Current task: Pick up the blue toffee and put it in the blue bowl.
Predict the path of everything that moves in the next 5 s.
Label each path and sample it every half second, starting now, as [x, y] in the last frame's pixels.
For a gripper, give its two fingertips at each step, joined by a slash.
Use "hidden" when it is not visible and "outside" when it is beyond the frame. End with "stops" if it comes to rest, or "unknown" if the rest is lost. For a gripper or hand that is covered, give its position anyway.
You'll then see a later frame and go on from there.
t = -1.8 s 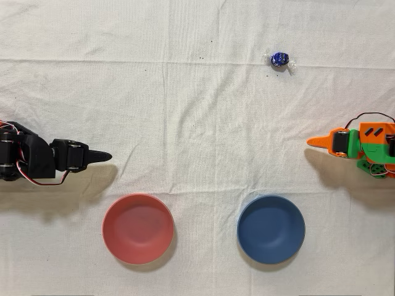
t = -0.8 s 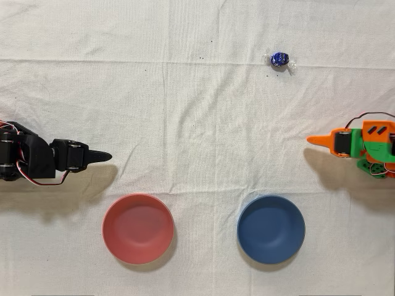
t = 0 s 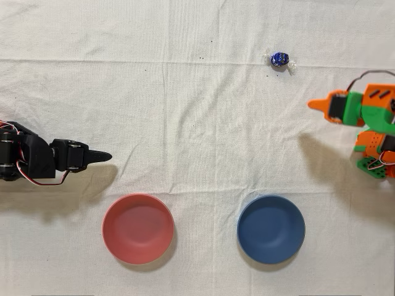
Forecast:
blue wrapped toffee: [280, 59] [280, 59] [280, 59] [280, 59] [280, 59] [280, 59] [279, 59] [279, 60] [278, 60] [279, 62] [281, 72]
gripper: [298, 100]/[298, 100] [297, 62]/[297, 62] [299, 46]/[302, 50] [296, 50]/[306, 61] [288, 56]/[299, 68] [283, 56]/[295, 69] [276, 53]/[289, 66] [272, 53]/[286, 66] [270, 56]/[283, 67] [269, 55]/[277, 62] [269, 57]/[277, 63]

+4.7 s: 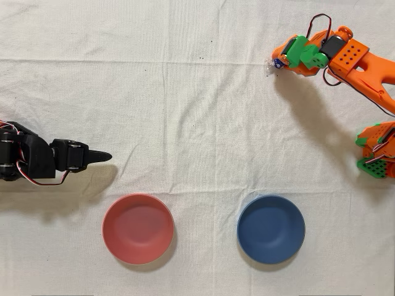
blue wrapped toffee: [280, 62] [282, 78] [282, 99] [275, 161] [282, 221] [277, 224] [273, 225] [268, 223] stops
gripper: [269, 55]/[276, 61] [273, 58]/[281, 63] [270, 93]/[279, 95] [261, 169]/[267, 163] [275, 238]/[278, 228] [271, 241]/[275, 232] [266, 240]/[272, 229] [267, 236]/[279, 216] [271, 222]/[282, 204] [280, 181]/[282, 178] [290, 152]/[290, 152]

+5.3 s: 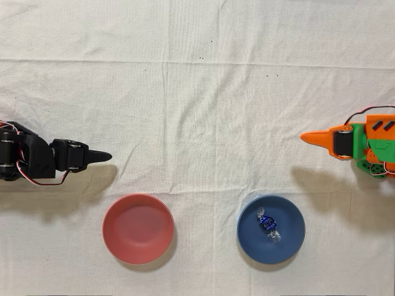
gripper: [294, 138]/[294, 138] [301, 141]/[301, 141] [297, 145]/[297, 145] stops

